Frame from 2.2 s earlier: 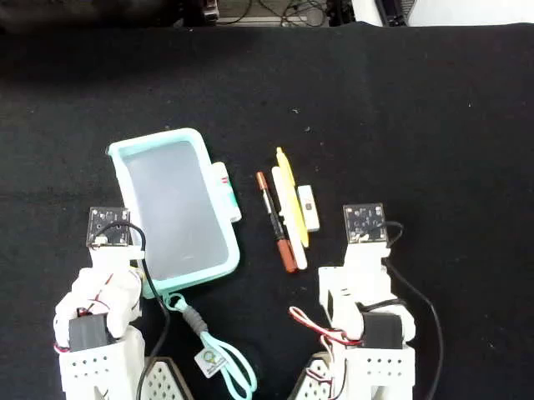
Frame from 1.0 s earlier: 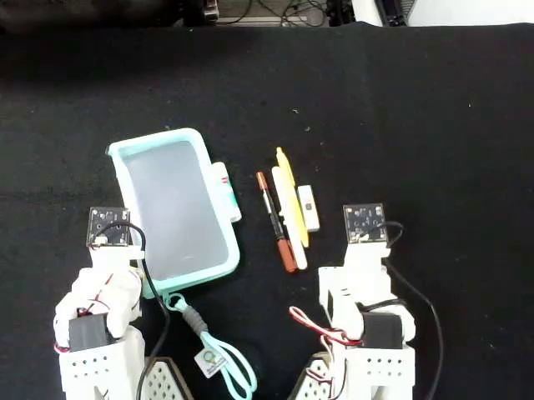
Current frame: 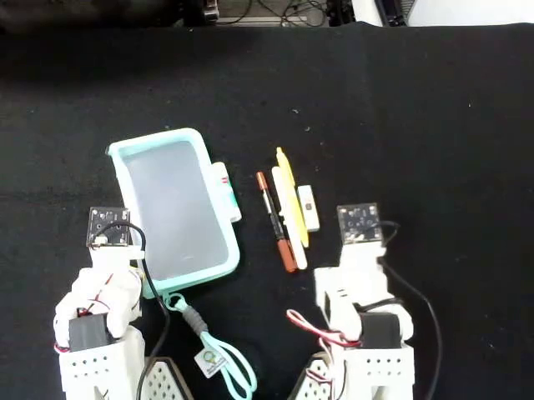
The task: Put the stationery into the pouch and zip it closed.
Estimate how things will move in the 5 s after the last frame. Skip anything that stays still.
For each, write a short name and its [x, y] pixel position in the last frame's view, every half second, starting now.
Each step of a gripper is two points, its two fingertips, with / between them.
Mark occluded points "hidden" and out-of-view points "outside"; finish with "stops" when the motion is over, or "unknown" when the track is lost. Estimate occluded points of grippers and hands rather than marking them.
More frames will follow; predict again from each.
left gripper: [128, 253]/[138, 253] [128, 253]/[138, 253] [128, 253]/[138, 253] [128, 253]/[138, 253] [128, 253]/[138, 253] [126, 254]/[136, 254] [125, 254]/[135, 254] [127, 254]/[137, 254] [123, 254]/[133, 254] [116, 255]/[126, 254] outside
right gripper: [340, 249]/[350, 248] [304, 253]/[313, 249] [278, 223]/[290, 219] [292, 194]/[319, 176] [219, 244]/[243, 216] [204, 281]/[223, 250] [189, 318]/[203, 284] [191, 295]/[209, 262] [199, 270]/[220, 239] [202, 268]/[223, 238] [192, 292]/[209, 260]

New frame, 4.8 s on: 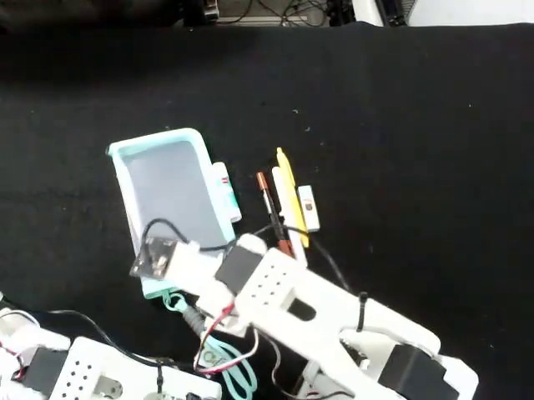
right gripper: [193, 290]/[210, 258] [191, 294]/[208, 262] [193, 296]/[209, 263] [192, 296]/[209, 264] [187, 314]/[200, 280] [185, 328]/[195, 293] [187, 330]/[197, 295] [178, 332]/[188, 297] [171, 331]/[181, 297] [171, 325]/[181, 293] [172, 319]/[183, 290]

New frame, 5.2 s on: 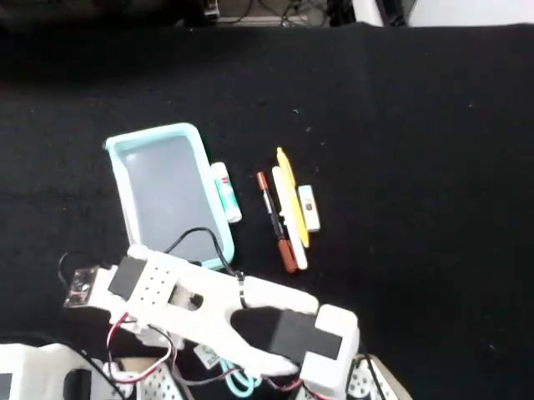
right gripper: [173, 316]/[184, 288] [182, 306]/[194, 283] [180, 310]/[191, 286] [178, 311]/[189, 286] [184, 290]/[197, 268] [178, 304]/[190, 281] [181, 297]/[194, 275] [184, 290]/[198, 269] [180, 291]/[193, 269] [179, 300]/[190, 278] [185, 296]/[196, 274]

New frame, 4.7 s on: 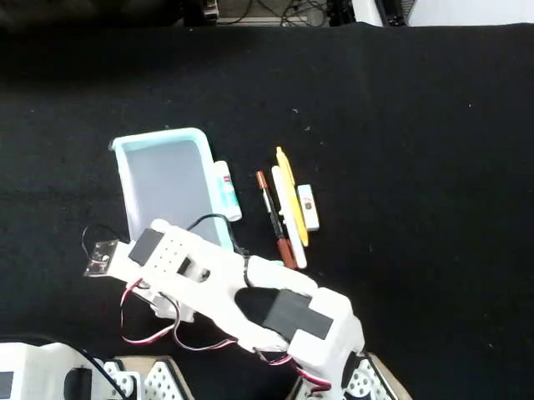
right gripper: [180, 302]/[191, 279] [188, 292]/[199, 270] [199, 287]/[212, 265] [216, 288]/[229, 266] [227, 291]/[240, 269] [233, 299]/[246, 277] [222, 305]/[233, 281] [200, 304]/[210, 279] [191, 306]/[201, 281] [189, 310]/[199, 285] [192, 305]/[198, 290]

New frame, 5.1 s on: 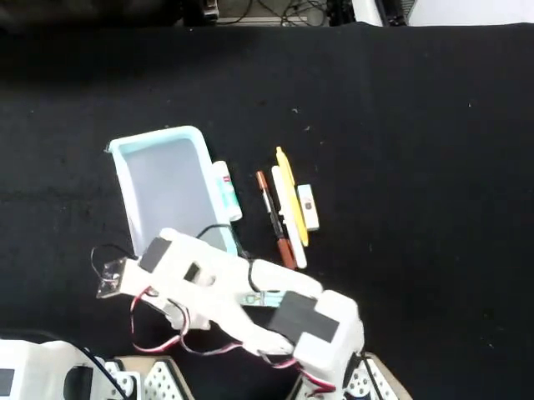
teal mesh zipper pouch: [174, 208] [179, 194] [183, 179] [182, 163] [182, 147] [182, 139] [182, 137] [182, 136] [180, 135] [174, 143] [149, 161]
left gripper: outside outside outside outside [88, 182]/[132, 179] [100, 176]/[148, 177] [118, 168]/[174, 173] [122, 165]/[181, 170] [127, 167]/[175, 169] [127, 175]/[138, 175] [89, 172]/[99, 172]
right gripper: [193, 303]/[198, 291] [212, 266]/[218, 255] [231, 229]/[239, 219] [229, 204]/[237, 195] [228, 178]/[236, 170] [227, 168]/[235, 159] [227, 167]/[235, 159] [227, 167]/[235, 159] [225, 169]/[233, 160] [218, 168]/[226, 160] [197, 159]/[203, 149]

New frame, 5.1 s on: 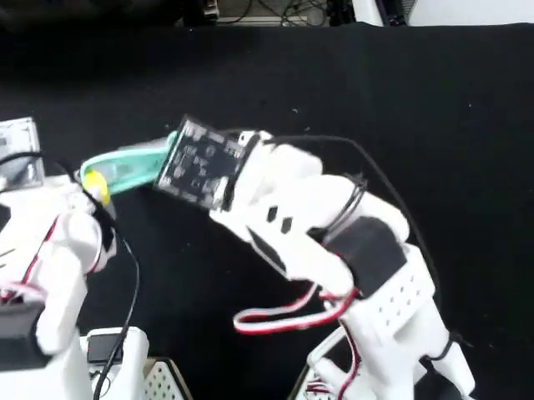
teal mesh zipper pouch: [143, 165] [149, 193] [148, 203] [138, 190] [140, 191] [138, 186] [135, 179] [130, 169] stops
left gripper: [81, 172]/[91, 171] [79, 168]/[89, 166] [102, 193]/[113, 191] [82, 191]/[92, 189] [78, 186]/[87, 184] [77, 184]/[87, 181] [76, 182]/[85, 179] [73, 182]/[82, 180] stops
right gripper: [193, 157]/[199, 147] [193, 173]/[199, 163] [195, 177]/[201, 167] [205, 172]/[211, 162] [230, 169]/[238, 158] [250, 170]/[266, 155] [268, 170]/[292, 153] [271, 169]/[302, 156] [238, 170]/[267, 154] [217, 177]/[245, 159] [215, 183]/[242, 165]

